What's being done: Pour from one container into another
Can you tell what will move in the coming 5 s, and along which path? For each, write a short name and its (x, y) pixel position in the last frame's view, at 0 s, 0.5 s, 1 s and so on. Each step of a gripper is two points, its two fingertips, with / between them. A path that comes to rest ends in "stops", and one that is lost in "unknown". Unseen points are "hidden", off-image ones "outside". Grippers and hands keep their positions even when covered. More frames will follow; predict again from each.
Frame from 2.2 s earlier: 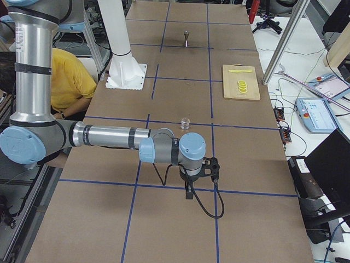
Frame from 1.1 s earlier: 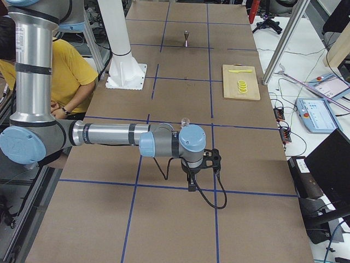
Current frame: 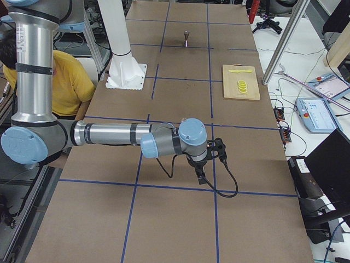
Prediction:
robot's left gripper: outside outside/(205, 1) (208, 5)/(203, 8) (203, 13)/(201, 17) (195, 20)/(195, 25) (190, 26)/(190, 31) (189, 28)/(189, 34) (188, 33)/(188, 38) (187, 36)/(187, 42) (186, 38)/(186, 44) (187, 40)/(186, 44)

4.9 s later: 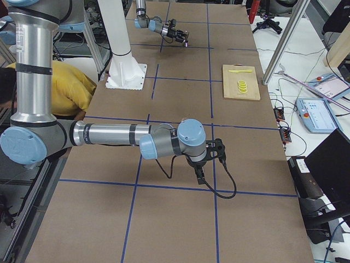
steel jigger: (186, 39) (186, 39) (186, 38) (186, 38) (185, 37) (184, 36) (190, 40) (196, 42) (202, 45) (207, 46) (208, 45)
robot's left gripper: (187, 40)/(186, 44) (187, 40)/(186, 45) (187, 41)/(187, 44) (187, 41)/(187, 42) (188, 38)/(187, 39) (185, 40)/(184, 41) (191, 45)/(189, 46) (201, 47)/(198, 47) (206, 54)/(203, 54) (209, 51)/(205, 52) (209, 51)/(206, 51)
robot's right gripper: (198, 160)/(202, 180) (198, 160)/(202, 180) (198, 160)/(202, 179) (198, 160)/(202, 179) (198, 160)/(202, 179) (198, 161)/(202, 180) (199, 160)/(203, 179) (203, 157)/(205, 176) (206, 152)/(210, 171) (204, 133)/(206, 151) (193, 104)/(193, 119)

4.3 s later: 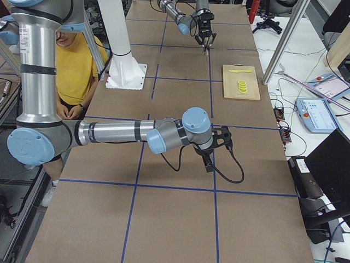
robot's right gripper: (205, 145)/(209, 163) (198, 113)/(199, 129) (186, 97)/(184, 110) (183, 95)/(180, 107) (182, 100)/(179, 111) (182, 111)/(180, 123) (181, 115)/(179, 126) (181, 117)/(180, 128) (182, 119)/(181, 130) (186, 121)/(184, 132) (188, 120)/(186, 131)

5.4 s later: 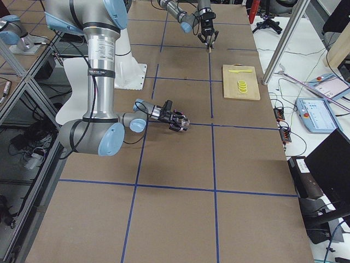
small clear glass cup: (185, 124) (186, 122) (187, 120) (188, 116) (195, 104) (201, 93) (207, 80) (210, 59) (212, 53) (213, 47) (213, 46)
robot's right gripper: (188, 120)/(187, 130) (190, 122)/(188, 129) (190, 122)/(189, 128) (192, 115)/(192, 121) (196, 107)/(196, 113) (201, 94)/(203, 99) (209, 80)/(211, 84) (212, 60)/(215, 62) (214, 52)/(216, 53) (215, 50)/(218, 50) (216, 51)/(218, 50)

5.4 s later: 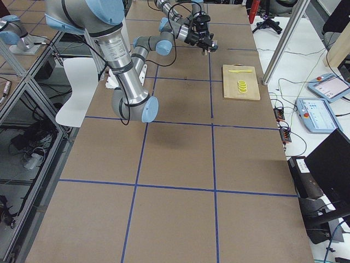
small clear glass cup: (213, 45) (209, 43) (209, 42) stops
robot's right gripper: (215, 50)/(217, 49) (209, 47)/(212, 45) (208, 46)/(211, 44) (209, 47)/(212, 44) (210, 44)/(213, 40) stops

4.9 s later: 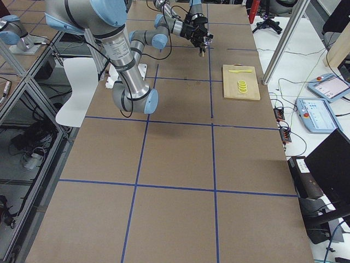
small clear glass cup: (208, 39) (207, 39) (207, 39) (207, 39) (207, 38) (206, 36) (205, 38) (204, 43) (201, 53) (198, 87) (193, 106)
robot's right gripper: (210, 43)/(213, 38) (210, 43)/(213, 38) (210, 43)/(212, 38) (209, 43)/(212, 38) (209, 42)/(211, 37) (208, 37)/(211, 33) (205, 33)/(208, 33) (205, 39)/(207, 41) (203, 53)/(204, 59) (202, 87)/(202, 93) (197, 106)/(197, 112)

